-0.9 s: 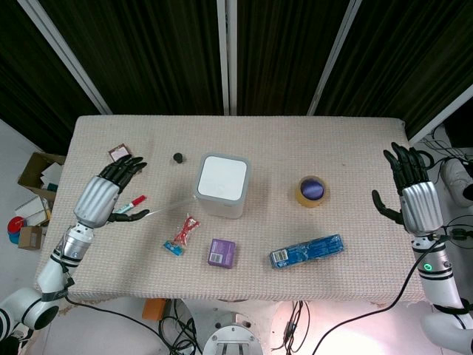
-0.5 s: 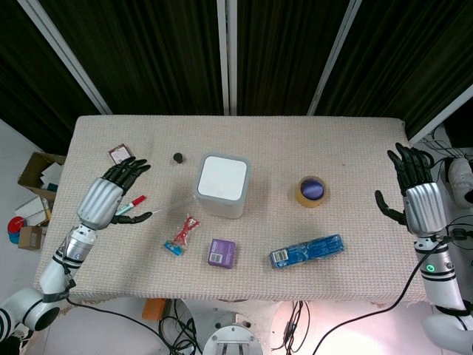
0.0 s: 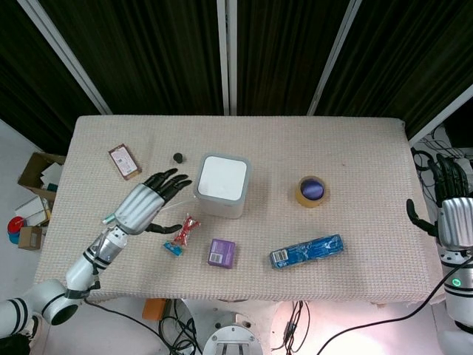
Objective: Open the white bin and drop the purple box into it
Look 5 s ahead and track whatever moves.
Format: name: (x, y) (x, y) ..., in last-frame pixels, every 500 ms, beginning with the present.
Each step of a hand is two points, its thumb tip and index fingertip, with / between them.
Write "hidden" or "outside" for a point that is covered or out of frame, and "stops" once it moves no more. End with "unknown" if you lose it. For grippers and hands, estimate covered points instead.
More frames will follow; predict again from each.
purple box: (222, 253) (222, 253) (222, 253) (222, 253) (222, 253) (222, 253) (222, 253) (221, 252) (215, 243) (210, 210) (220, 177)
left robot hand: (181, 226)/(191, 181) (202, 227)/(215, 185) (204, 226)/(217, 185) (197, 219)/(209, 177) (166, 240)/(174, 195) (203, 261)/(224, 226) (213, 267)/(241, 238) (214, 264)/(235, 243) (209, 256)/(228, 236) (203, 225)/(220, 202) (216, 192)/(229, 166)
right robot hand: (409, 200)/(430, 160) (425, 200)/(449, 160) (427, 200)/(452, 162) (428, 201)/(453, 163) (431, 202)/(457, 163) (437, 202)/(465, 163) (437, 202)/(465, 163) (436, 202)/(464, 164) (436, 203)/(464, 164) (436, 203)/(463, 164) (441, 200)/(470, 162)

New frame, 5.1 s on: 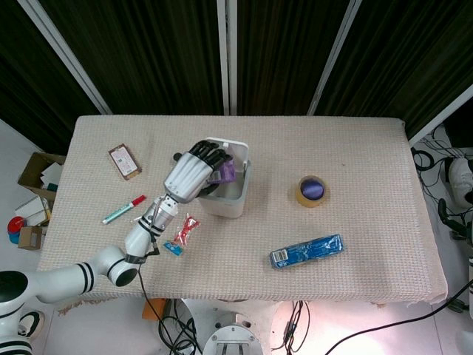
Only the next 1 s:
purple box: (222, 170) (230, 175) (228, 197)
left robot hand: (218, 185)/(231, 158) (224, 192)/(242, 160) (203, 199)/(222, 160)

